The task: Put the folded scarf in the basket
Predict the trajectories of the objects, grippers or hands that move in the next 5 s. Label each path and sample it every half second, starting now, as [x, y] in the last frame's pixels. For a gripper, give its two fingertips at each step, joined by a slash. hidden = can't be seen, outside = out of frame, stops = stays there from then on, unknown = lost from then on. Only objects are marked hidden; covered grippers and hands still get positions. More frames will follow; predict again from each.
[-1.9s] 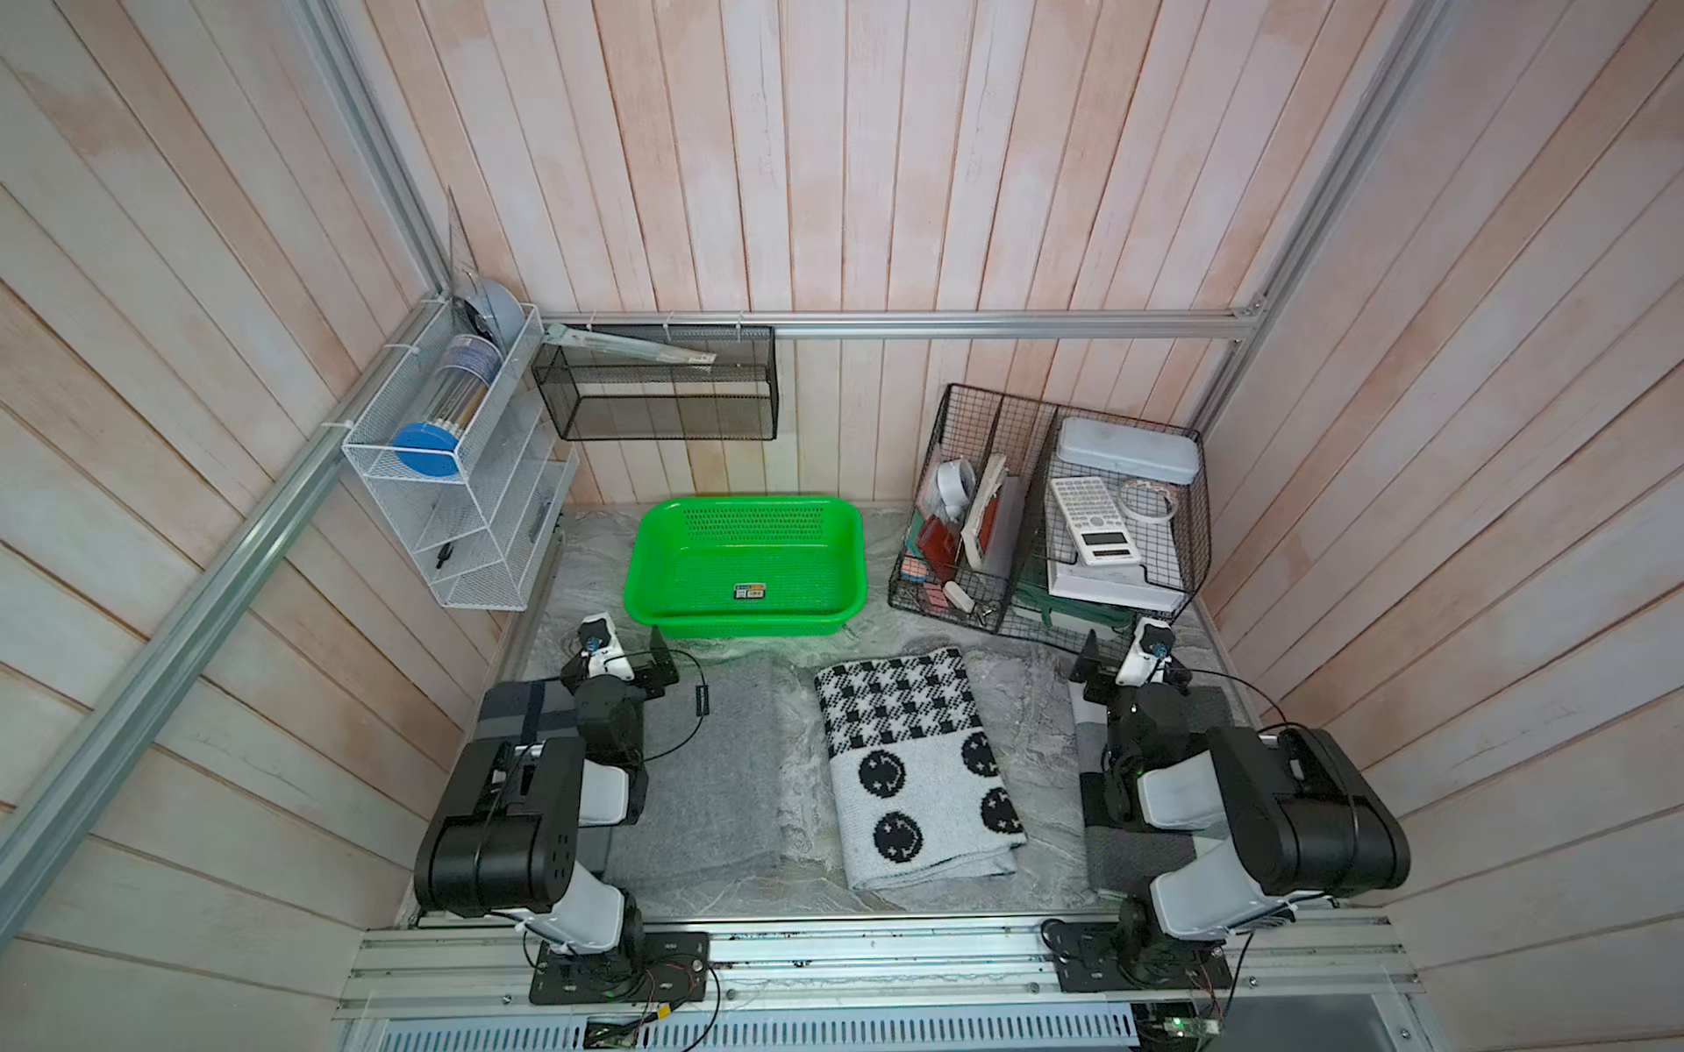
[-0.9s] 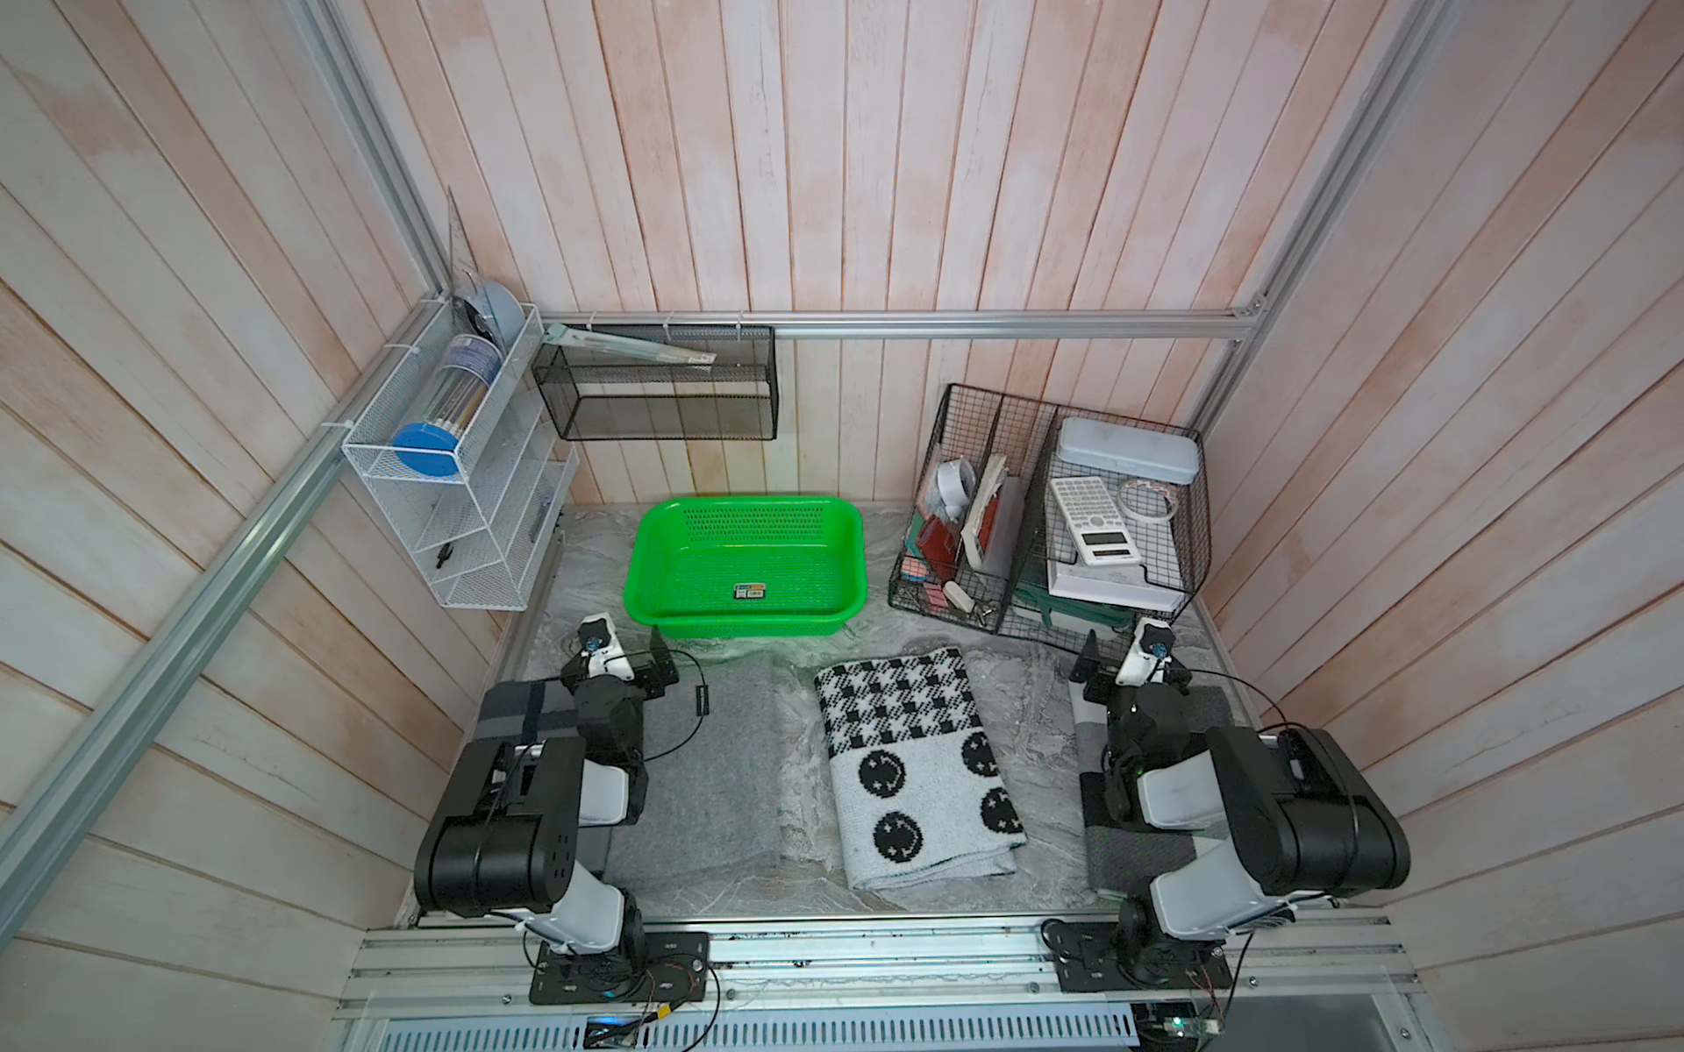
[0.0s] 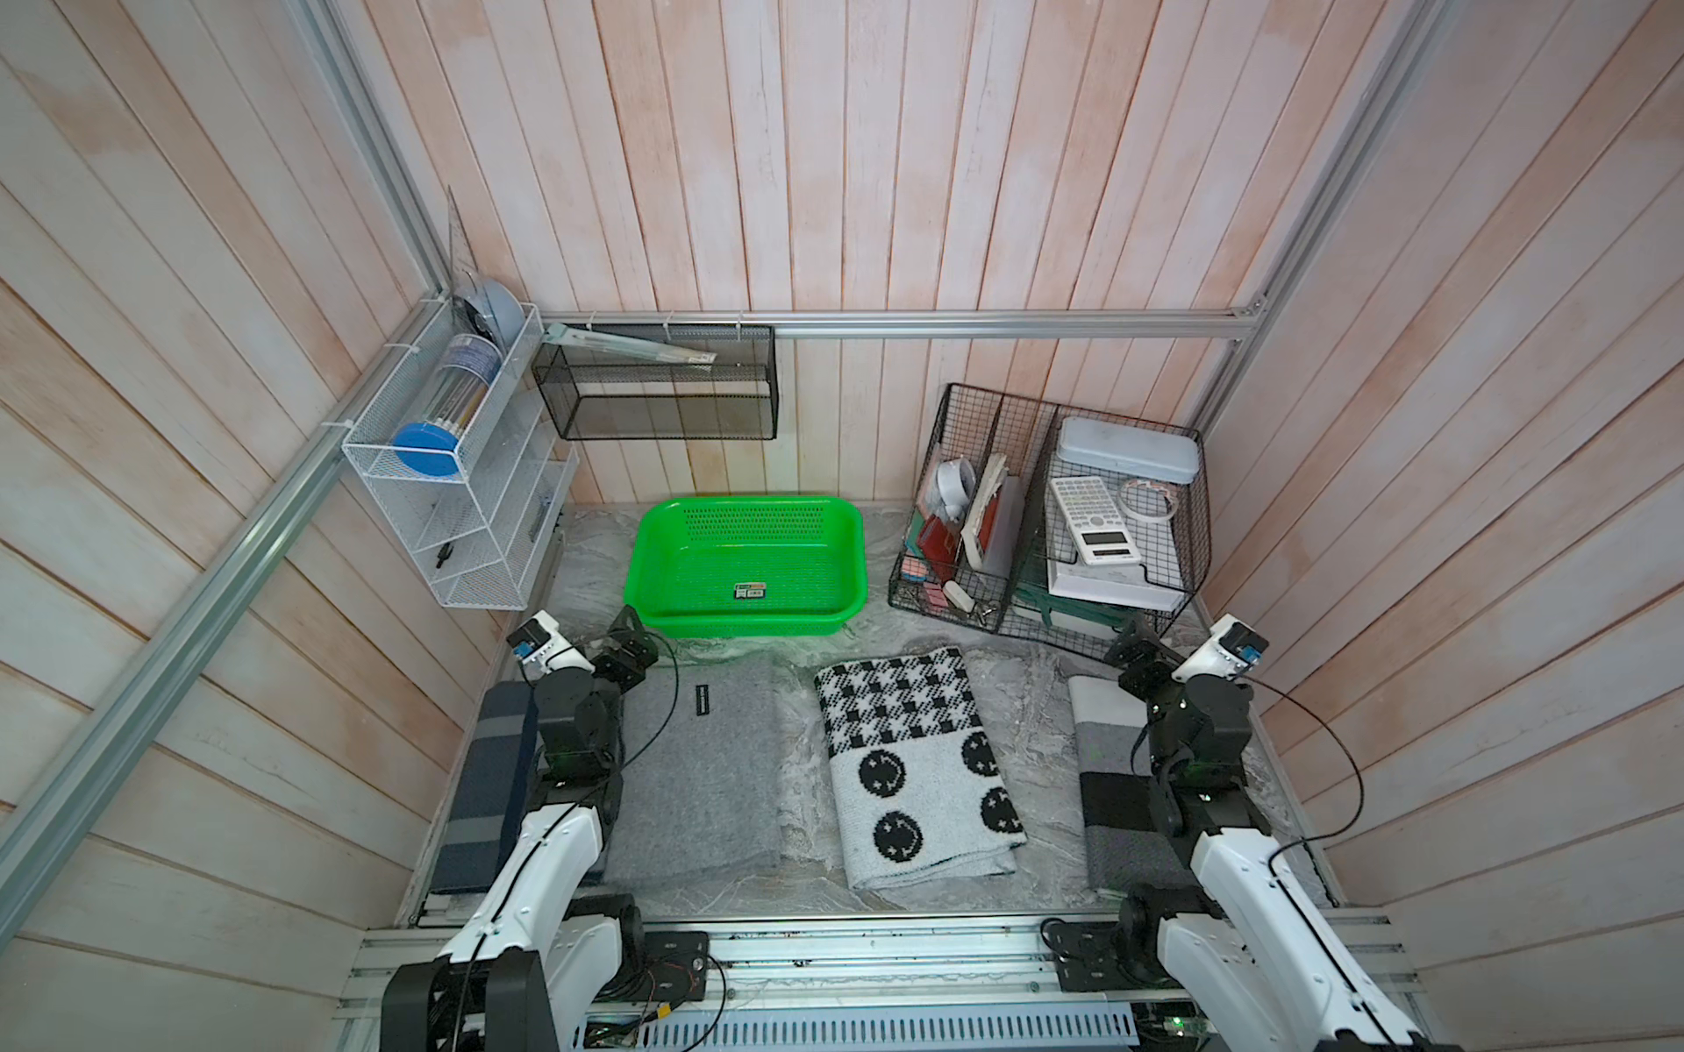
black and white smiley houndstooth scarf: [916, 765] [916, 765] [916, 765] [916, 765] [916, 765] [903, 763] [900, 763] [903, 762] [920, 759] [936, 743] [939, 739]
robot's left gripper: [580, 644]/[631, 609] [716, 664]/[769, 650] [790, 753]/[847, 755] [810, 775]/[853, 770] [842, 784]/[853, 783] [826, 706]/[854, 702] [794, 738]/[845, 727] [804, 824]/[852, 808] [823, 793]/[862, 773] [825, 719]/[869, 695] [795, 754]/[846, 733]
robot's right gripper: [1135, 616]/[1195, 652] [1067, 633]/[1116, 651] [959, 689]/[1003, 693] [952, 692]/[978, 694] [963, 699]/[965, 699] [978, 760]/[988, 760] [994, 728]/[1040, 737] [993, 715]/[1027, 722] [1018, 741]/[1025, 743] [1020, 750]/[1053, 768] [1047, 706]/[1087, 734]

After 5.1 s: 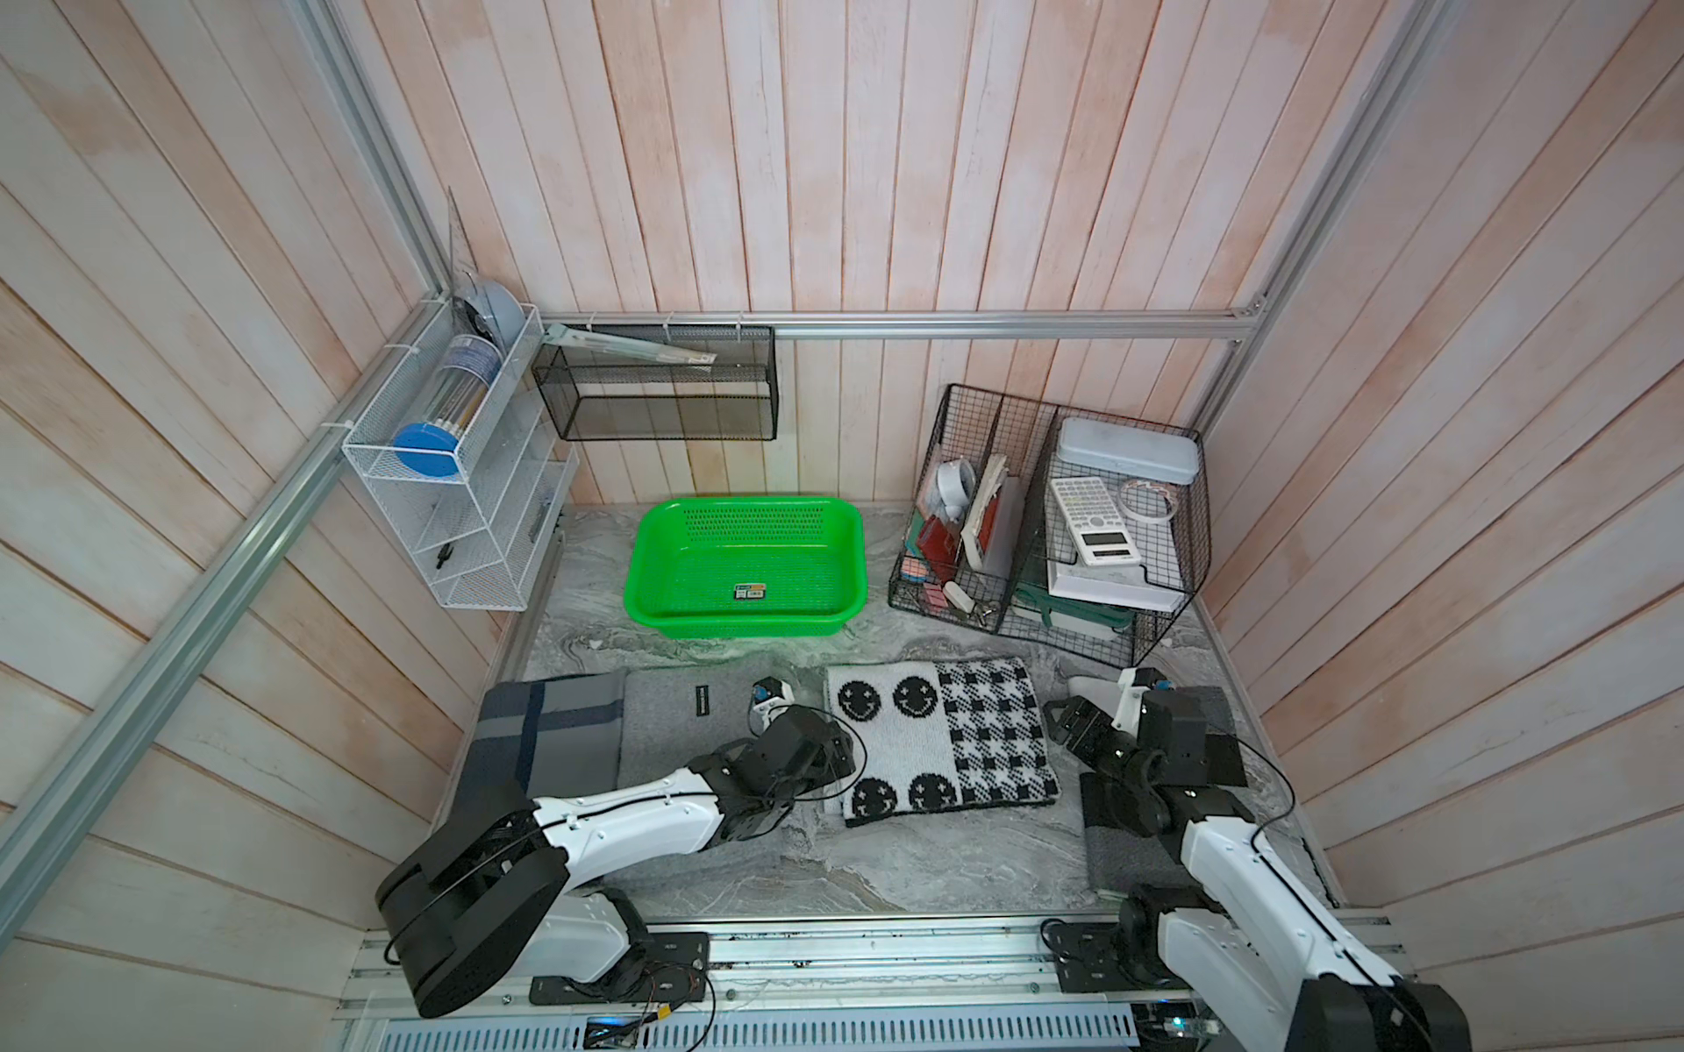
black and white smiley houndstooth scarf: [939, 739] [939, 739] [938, 740] [931, 741] [907, 715] [838, 608] [776, 546] [756, 535] [757, 545] [755, 564] [755, 568]
robot's left gripper: [799, 760]/[850, 741] [811, 761]/[861, 741] [828, 750]/[870, 730] [848, 745]/[852, 743] [810, 720]/[815, 719] [732, 613]/[737, 611] [674, 543]/[679, 541] [664, 528]/[668, 526] [667, 533]/[671, 531] [631, 551]/[676, 525] [670, 547]/[720, 518]
robot's right gripper: [1046, 706]/[1083, 734] [1028, 712]/[1061, 738] [1006, 718]/[1037, 737] [1003, 726]/[1007, 728] [996, 716]/[999, 717] [925, 593]/[929, 594] [860, 523]/[864, 523] [833, 520]/[837, 520] [831, 533]/[836, 533] [820, 536]/[850, 536] [843, 561]/[875, 561]

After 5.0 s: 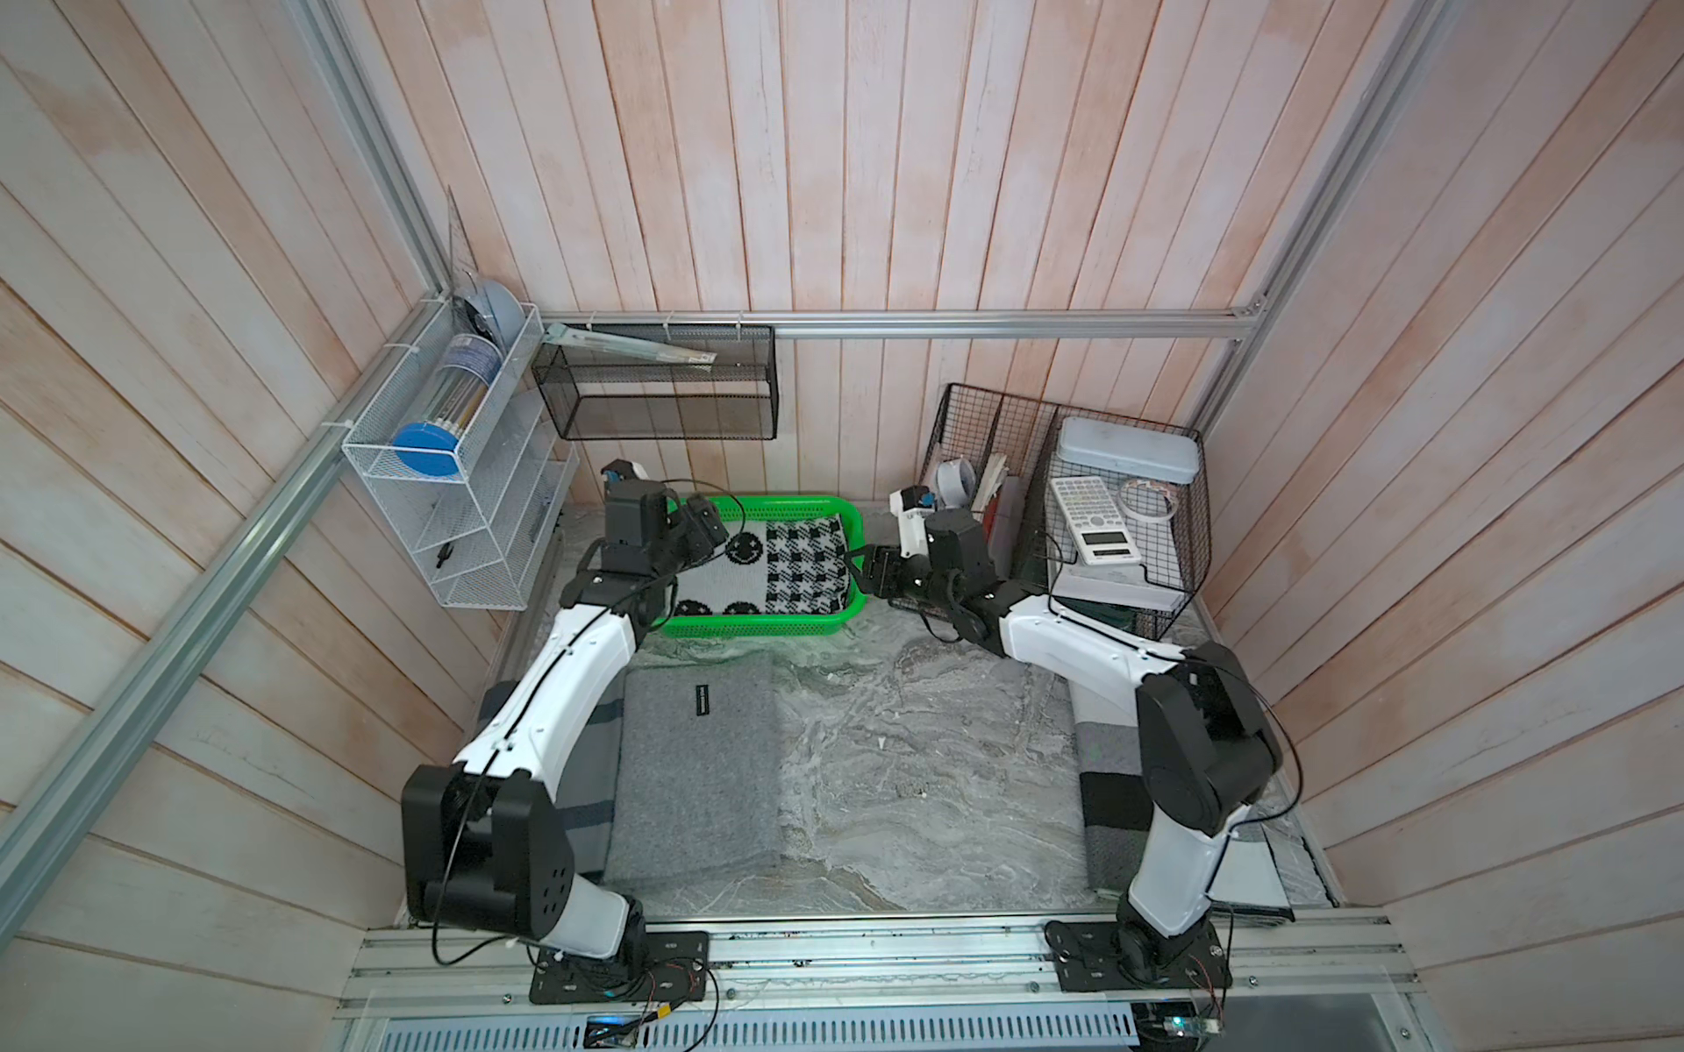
plain grey scarf with black label: [697, 768] [697, 768] [697, 768] [697, 768] [697, 768] [765, 763] [866, 765] [866, 765] [862, 767] [840, 778] [842, 774]
robot's left gripper: [664, 538]/[714, 509] [673, 693]/[721, 658] [663, 740]/[707, 699] [655, 754]/[697, 711] [657, 760]/[697, 716] [698, 749]/[736, 712] [727, 760]/[770, 727] [738, 815]/[784, 776] [760, 817]/[795, 786] [734, 750]/[772, 711] [711, 753]/[758, 716]
robot's right gripper: [842, 559]/[874, 558] [815, 661]/[851, 659] [784, 703]/[825, 707] [768, 715]/[810, 717] [759, 722]/[767, 722] [841, 729]/[844, 729] [945, 766]/[976, 780] [975, 727]/[1015, 746] [960, 723]/[968, 726] [937, 807]/[957, 809] [974, 722]/[1012, 738]

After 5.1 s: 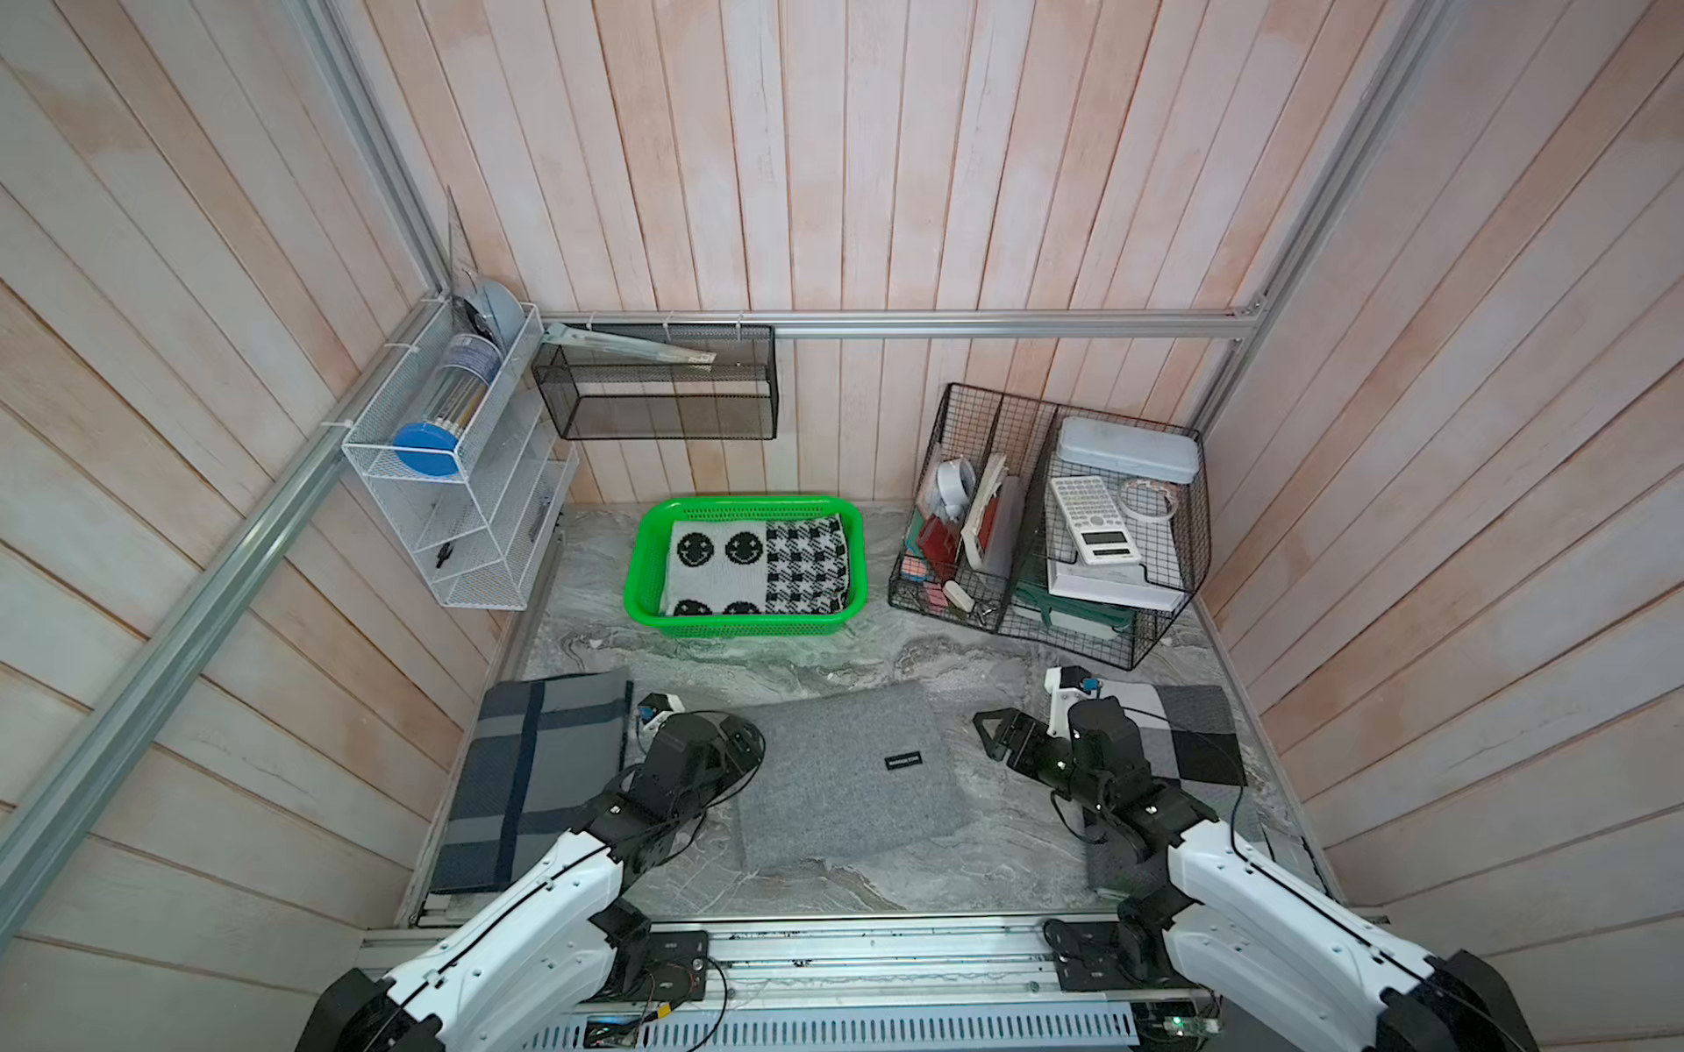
plain grey scarf with black label: [842, 773] [842, 773] [842, 769] [842, 763] [817, 682] [761, 541] [755, 539] [757, 547] stops
robot's left gripper: [708, 768]/[755, 731] [718, 799]/[761, 765] [740, 788]/[764, 766] [758, 758]/[761, 756] [721, 654]/[725, 652] [666, 523]/[669, 521] [671, 528]/[674, 526] [636, 542]/[687, 512] [662, 560]/[718, 528] [615, 712]/[673, 673] [580, 732]/[631, 695]
robot's right gripper: [975, 718]/[1011, 735] [932, 731]/[964, 743] [900, 752]/[923, 757] [906, 735]/[910, 735] [887, 656]/[891, 656] [830, 522]/[834, 522] [820, 527]/[824, 527] [808, 527]/[838, 526] [845, 569]/[880, 564] [965, 687]/[1005, 685] [977, 716]/[1018, 714]

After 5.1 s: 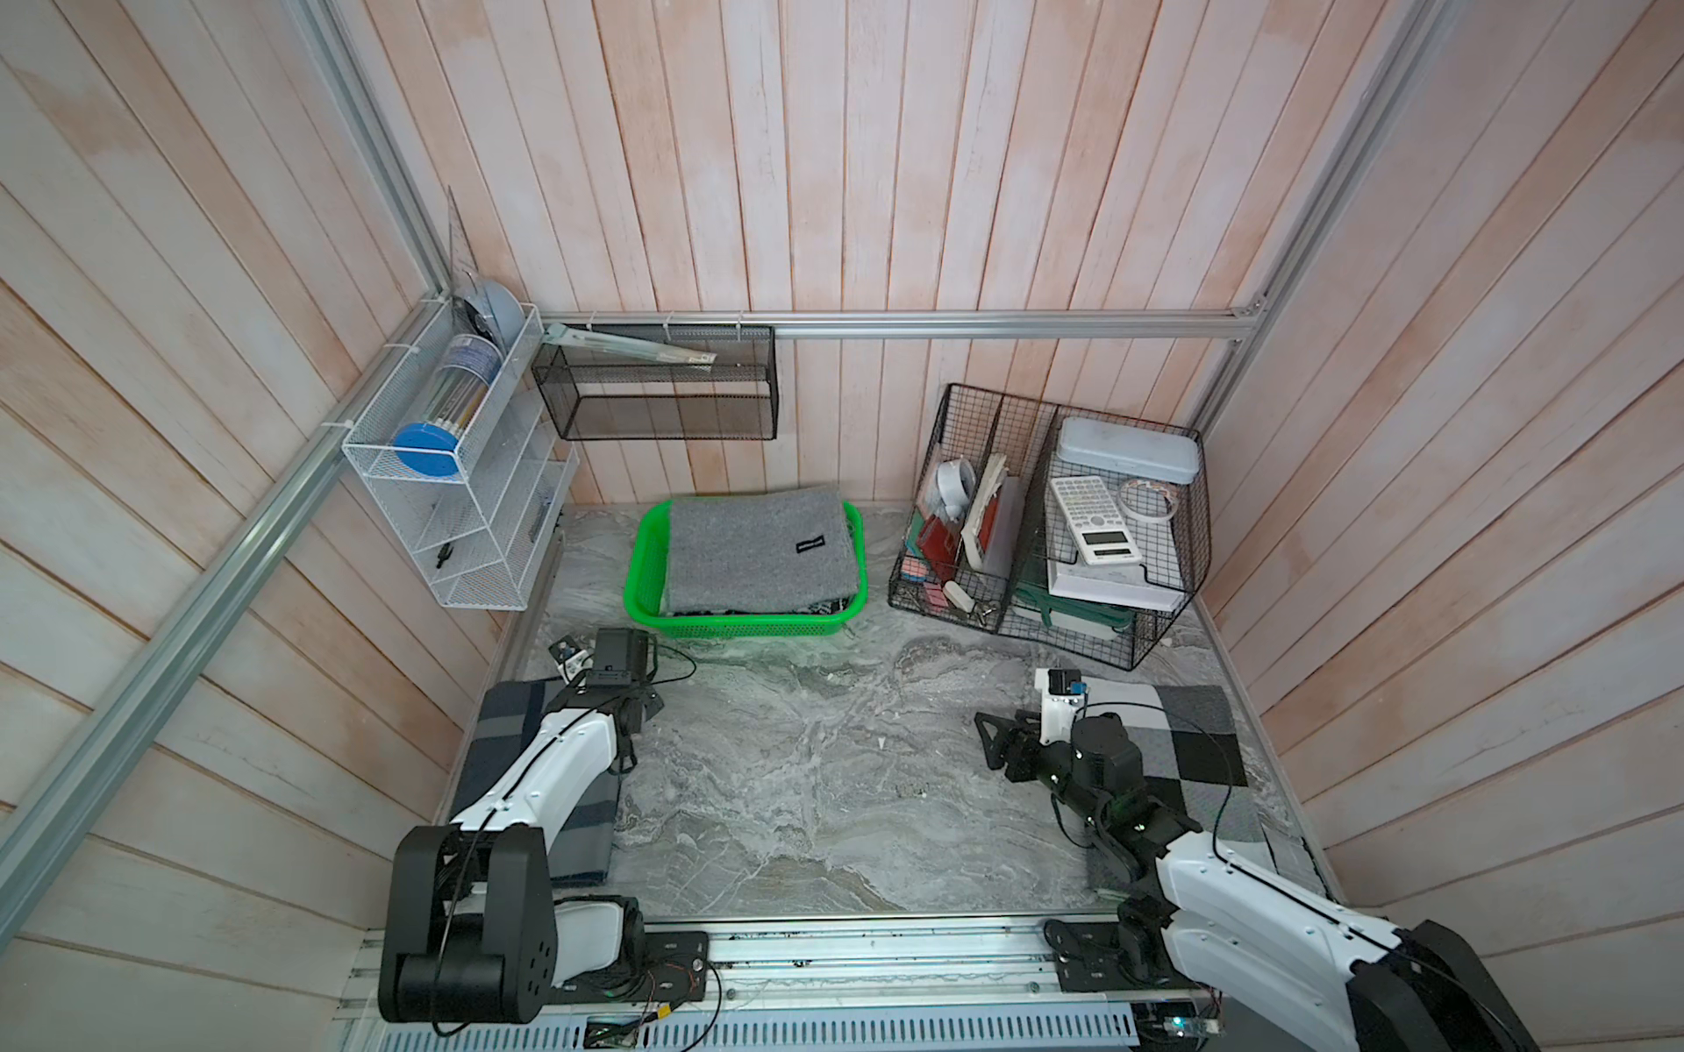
navy and grey plaid scarf: [534, 778] [543, 775] [612, 767] [713, 773] [755, 778] [758, 780] [797, 790] [853, 802] stops
robot's left gripper: [582, 733]/[632, 698] [616, 724]/[631, 715] [696, 722]/[697, 721] [797, 773]/[839, 766] [720, 769]/[773, 740] [690, 793]/[741, 754] [686, 790]/[739, 747] [709, 785]/[761, 744] [725, 796]/[781, 762] [731, 795]/[781, 763] [755, 778]/[791, 754]
robot's right gripper: [977, 716]/[1017, 714] [969, 720]/[1009, 719] [968, 716]/[1007, 716] [965, 722]/[999, 726] [859, 726]/[897, 719] [831, 742]/[865, 733] [888, 779]/[893, 778] [946, 804]/[983, 806] [955, 746]/[990, 758] [938, 750]/[972, 757] [922, 745]/[951, 751]

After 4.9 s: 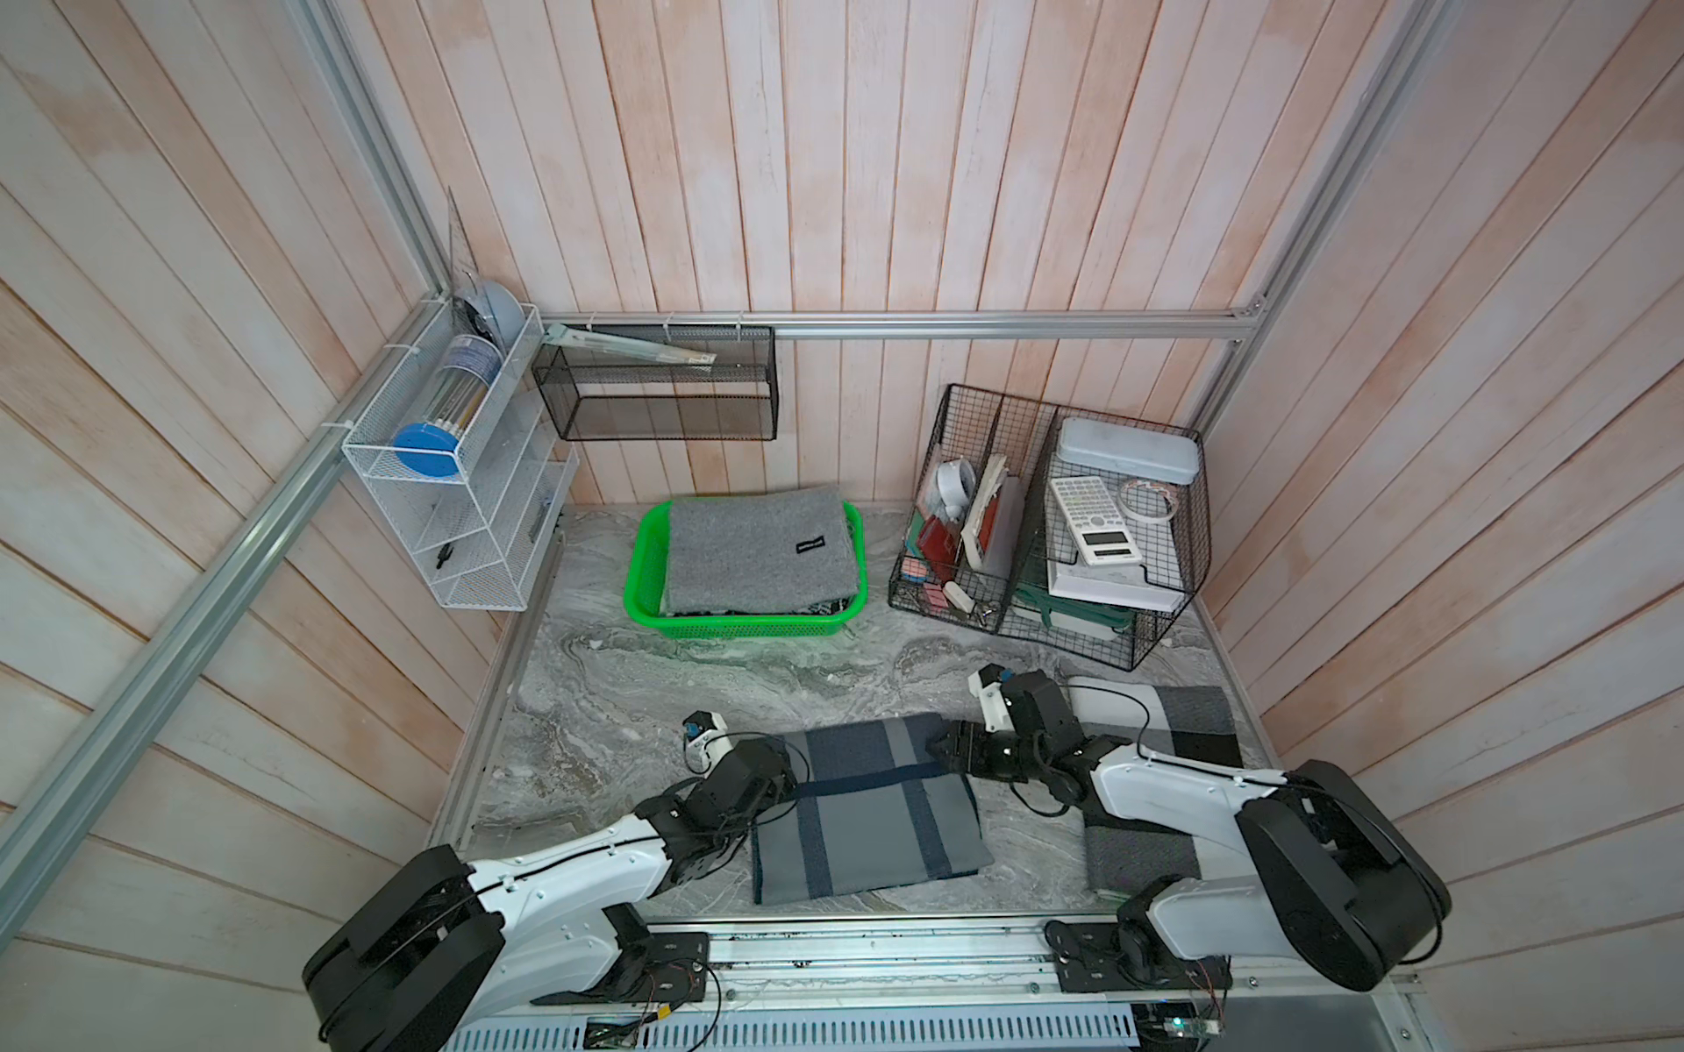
navy and grey plaid scarf: [863, 805] [865, 804] [861, 783] [855, 764] [818, 684] [779, 560] [771, 542] stops
robot's left gripper: [748, 782]/[786, 756] [779, 775]/[783, 773] [777, 748]/[780, 746] [764, 720]/[767, 718] [709, 650]/[713, 648] [677, 540]/[681, 538] [671, 510]/[676, 508] [639, 512]/[674, 491] [668, 523]/[718, 487] [858, 676]/[906, 658] [1018, 819]/[1071, 814]
robot's right gripper: [927, 747]/[957, 753] [925, 754]/[928, 755] [928, 735]/[931, 735] [947, 725]/[951, 724] [918, 655]/[923, 654] [868, 525]/[872, 524] [848, 500]/[853, 500] [834, 494]/[856, 494] [875, 521]/[918, 521] [1014, 637]/[1062, 643] [1074, 699]/[1110, 715]

